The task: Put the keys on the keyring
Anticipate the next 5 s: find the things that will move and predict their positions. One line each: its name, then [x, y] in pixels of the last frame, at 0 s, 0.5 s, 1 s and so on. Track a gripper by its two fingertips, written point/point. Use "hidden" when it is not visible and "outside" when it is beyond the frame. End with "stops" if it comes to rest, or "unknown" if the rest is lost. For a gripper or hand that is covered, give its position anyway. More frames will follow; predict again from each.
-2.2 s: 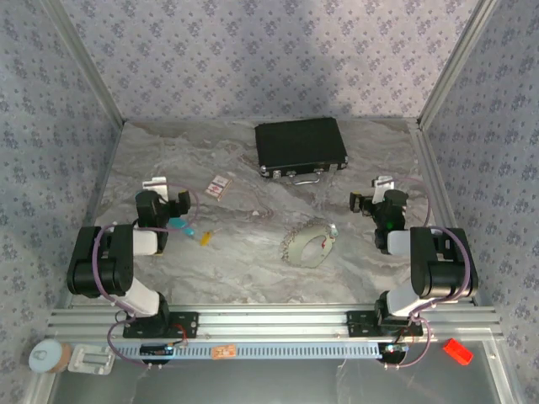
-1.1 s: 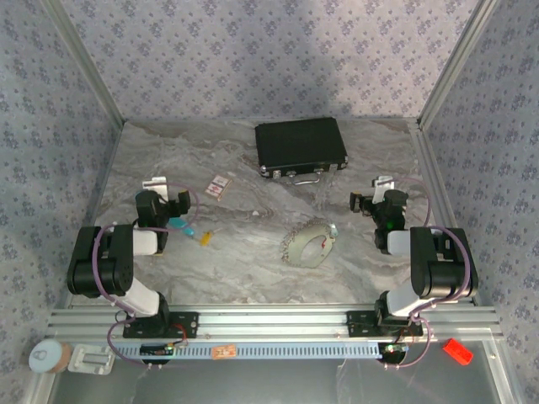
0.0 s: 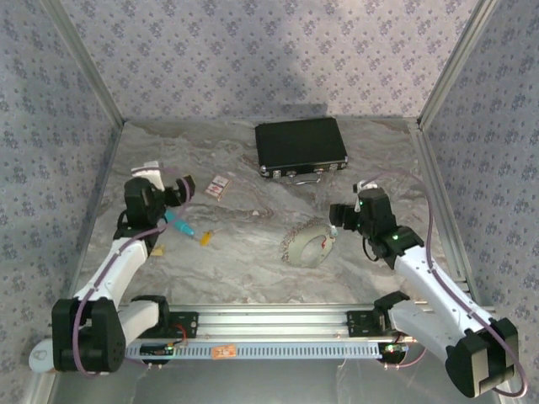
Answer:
metal keyring plate with tagged keys: [308, 243] [308, 243] [308, 243] [308, 243] [308, 243] [307, 243] [305, 244] [302, 245] [301, 246] [298, 247] [296, 247]
robot's left gripper: [160, 182]/[187, 177] [217, 202]/[241, 206] [217, 215]/[241, 217] [216, 217]/[240, 218] [215, 217]/[239, 218] [213, 216]/[237, 217] [214, 217]/[237, 221] [244, 233]/[252, 244] [266, 243]/[268, 253] [271, 249]/[272, 257] [273, 251]/[273, 257]
robot's right gripper: [335, 208]/[360, 209] [309, 251]/[328, 245] [293, 265]/[304, 255] [288, 266]/[294, 258] [287, 266]/[292, 260] [288, 263]/[288, 263] [287, 261]/[287, 261] [285, 253]/[285, 253] [282, 254]/[282, 253] [281, 255]/[281, 254] [277, 255]/[277, 254]

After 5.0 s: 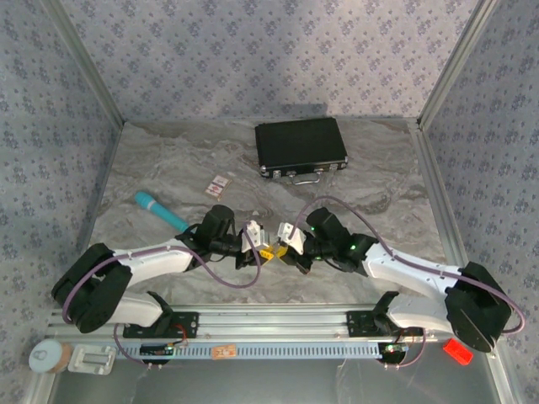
metal keyring plate with tagged keys: [296, 247] [292, 247] [291, 247] [291, 247] [291, 247] [290, 246] [288, 246] [287, 246] [287, 247] [287, 247] [285, 251]
robot's left gripper: [273, 251]/[273, 256] [272, 254]/[272, 254] [272, 247]/[272, 247] [272, 248]/[272, 248] [273, 249]/[273, 249] [272, 244]/[273, 251] [264, 241]/[267, 252] [266, 248]/[267, 251] stops
robot's right gripper: [278, 255]/[278, 255] [277, 256]/[280, 245] [281, 254]/[283, 247] [281, 250]/[284, 241] [276, 250]/[278, 243] [274, 248]/[274, 248] [274, 248]/[274, 247] [270, 247]/[270, 247] [269, 249]/[269, 249] [276, 249]/[276, 240] [269, 251]/[270, 244]

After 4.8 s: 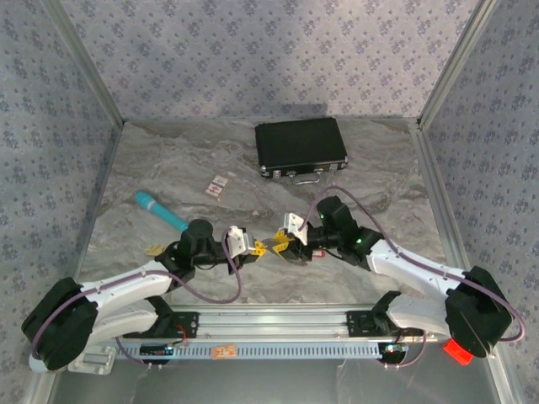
robot's left gripper: [265, 250]/[265, 250] [265, 248]/[265, 248] [261, 242]/[263, 249] [258, 242]/[260, 249] [261, 248]/[262, 252] [264, 247]/[264, 247] [266, 246]/[266, 246] [265, 242]/[266, 247] [260, 240]/[263, 248] [262, 243]/[264, 249] [265, 247]/[265, 247]
robot's right gripper: [273, 249]/[274, 241] [267, 247]/[267, 243] [265, 245]/[265, 245] [268, 249]/[268, 248] [266, 249]/[266, 248] [274, 244]/[276, 235] [271, 245]/[273, 237] [269, 244]/[269, 244] stops

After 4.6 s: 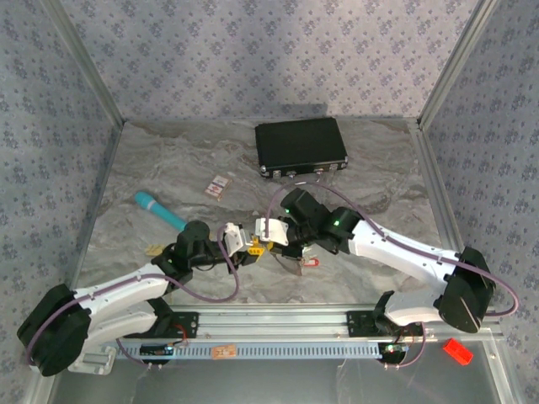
metal keyring plate with tagged keys: [284, 256] [284, 256] [285, 256] [285, 256] [284, 258] [284, 257] [275, 248] [258, 223] [227, 198] [195, 206] [163, 213]
robot's left gripper: [263, 244]/[264, 249] [265, 247]/[265, 247] [266, 247]/[266, 247] [267, 246]/[267, 246] [265, 246]/[266, 247] [264, 247]/[264, 247] [260, 228]/[260, 228] [251, 205]/[251, 205] [195, 179]/[195, 179] [150, 184]/[150, 184] [129, 203]/[129, 203]
robot's right gripper: [269, 246]/[269, 246] [269, 249]/[270, 242] [274, 248]/[275, 240] [271, 245]/[271, 245] [268, 246]/[268, 246] [276, 245]/[278, 237] [295, 223]/[300, 215] [301, 210]/[307, 204] [284, 200]/[290, 196] [232, 212]/[239, 208] [208, 228]/[214, 221]

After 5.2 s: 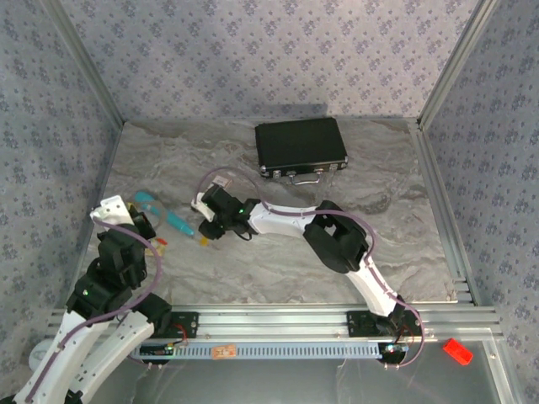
metal keyring plate with tagged keys: [150, 216] [152, 216] [153, 215] [170, 219] [222, 221] [246, 238] [260, 247] [266, 243] [268, 242] [265, 243] [260, 241]
key with yellow tag: [206, 237] [206, 238] [208, 240] [237, 249] hidden hidden [300, 262] stops
robot's left gripper: [127, 205]/[127, 205] [126, 206]/[126, 206] [128, 206]/[128, 206] [157, 201]/[157, 201] [211, 202]/[211, 202] [248, 234]/[248, 234] [258, 240]/[258, 240] [256, 244]/[256, 244] [254, 241]/[254, 241] [251, 238]/[251, 238] [246, 233]/[246, 233]
robot's right gripper: [204, 229]/[211, 221] [203, 235]/[209, 227] [207, 231]/[207, 231] [233, 238]/[233, 238] [279, 248]/[279, 247] [301, 245]/[301, 245] [303, 254]/[304, 254] [301, 258]/[307, 256] [298, 237]/[305, 232] [306, 246]/[308, 239] [307, 260]/[308, 251]

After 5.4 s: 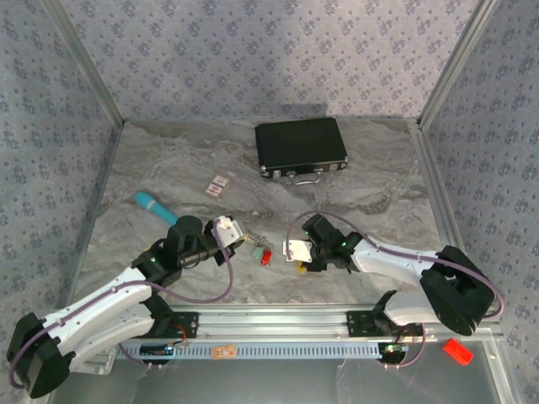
metal keyring plate with tagged keys: [259, 241] [259, 242] [259, 242] [259, 242] [261, 243] [263, 251] [264, 257] stops
key with yellow tag: [302, 263] [302, 263] [302, 262] [302, 261] [286, 243] [278, 242] [269, 241] [266, 239] [264, 236] [261, 239] [258, 242]
robot's left gripper: [246, 233]/[246, 233] [246, 233]/[246, 233] [246, 233]/[246, 233] [246, 233]/[246, 233] [250, 238]/[250, 238] [255, 239]/[255, 239] stops
robot's right gripper: [302, 260]/[302, 251] [301, 261]/[301, 255] [301, 258]/[301, 257] [300, 253]/[300, 252] [291, 245]/[291, 245] [274, 242]/[274, 241] [267, 246]/[267, 246] [264, 243]/[264, 243] [263, 240]/[263, 239] [265, 238]/[265, 238] [264, 239]/[267, 233]

